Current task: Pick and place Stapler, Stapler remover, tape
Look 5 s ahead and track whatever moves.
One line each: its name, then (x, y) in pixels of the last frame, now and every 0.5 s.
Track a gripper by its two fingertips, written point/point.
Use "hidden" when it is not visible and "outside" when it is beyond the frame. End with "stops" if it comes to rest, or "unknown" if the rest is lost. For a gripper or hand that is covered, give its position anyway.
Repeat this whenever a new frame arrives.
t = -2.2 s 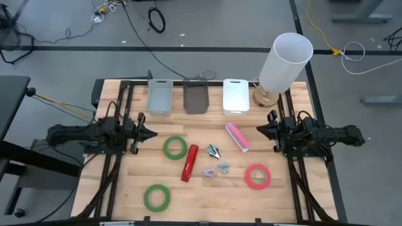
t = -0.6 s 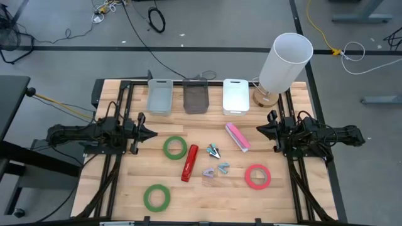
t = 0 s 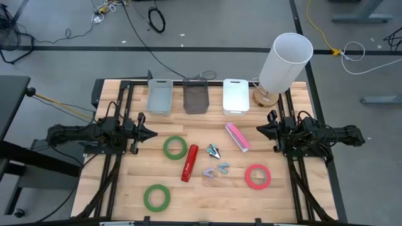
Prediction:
robot's left gripper: (158, 135)/(158, 135) (158, 135)/(158, 135) (158, 135)/(158, 135) (158, 135)/(158, 135) (158, 135)/(158, 135) (158, 135)/(158, 135) (158, 135)/(158, 135) (158, 134)/(158, 135) (153, 128)/(153, 128) (145, 122)/(145, 123) (151, 121)/(151, 121)

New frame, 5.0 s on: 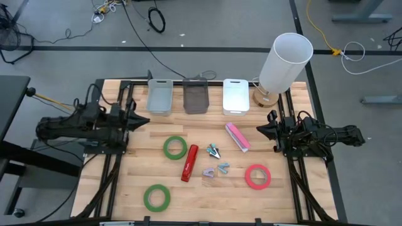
robot's left gripper: (151, 121)/(151, 121) (164, 122)/(164, 122) (173, 126)/(173, 127) (176, 131)/(176, 132) (180, 137)/(180, 137) (175, 139)/(175, 139) (165, 138)/(165, 138) (164, 138)/(167, 141) (163, 138)/(170, 145) (165, 137)/(173, 144) (166, 136)/(173, 143)

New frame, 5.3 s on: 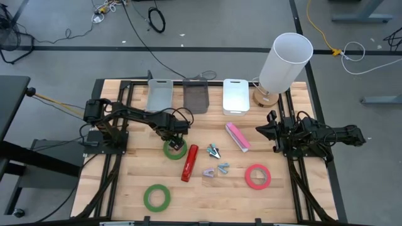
green tape roll: (175, 148) (175, 148) (175, 148) (175, 148) (174, 148) (183, 139) (181, 112) (170, 97) (162, 89) stops
robot's left gripper: (166, 136)/(173, 143) (167, 137)/(172, 141) (168, 138)/(171, 141) (168, 138)/(171, 141) (166, 140)/(169, 142) (177, 129)/(180, 131) (174, 101)/(176, 104) (162, 87)/(165, 90) (154, 81)/(157, 83) (150, 86)/(154, 88) (152, 88)/(156, 89)

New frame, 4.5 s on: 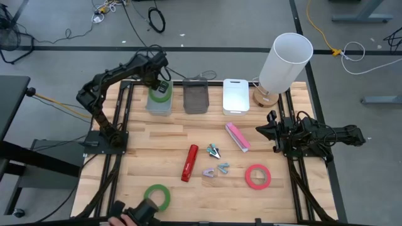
robot's left gripper: (150, 86)/(154, 88) (152, 88)/(156, 89) (152, 87)/(156, 88) (150, 86)/(158, 89) (151, 86)/(159, 90) (158, 92)/(165, 97) (161, 103)/(166, 111) (167, 115)/(169, 124) (165, 133)/(165, 143) (159, 157)/(155, 168) (155, 173)/(150, 185)

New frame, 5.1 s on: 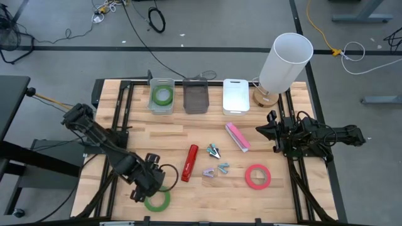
green tape roll: (157, 198) (157, 198) (157, 198) (157, 198) (157, 198) (157, 198) (157, 198) (157, 198) (157, 198) (158, 197) (162, 187)
robot's left gripper: (155, 175)/(151, 187) (162, 180)/(158, 192) (158, 177)/(155, 188) (158, 181)/(155, 192) (160, 182)/(159, 193) (161, 181)/(160, 192) (161, 182)/(159, 193) (161, 183)/(159, 191) (159, 186)/(159, 190) (159, 187)/(158, 191) (166, 175)/(165, 179)

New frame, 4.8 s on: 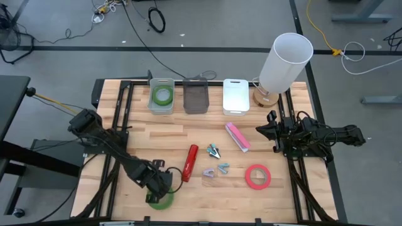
green tape roll: (160, 196) (166, 174) (171, 151) (174, 127) (168, 104) (161, 95) stops
robot's left gripper: (163, 182)/(162, 186) (169, 165)/(168, 169) (173, 143)/(173, 147) (171, 116)/(172, 119) (161, 96)/(164, 98) (150, 85)/(153, 87) (151, 86)/(154, 87) (154, 85)/(157, 86) (152, 84)/(158, 87) (153, 82)/(161, 86) (158, 80)/(166, 85)

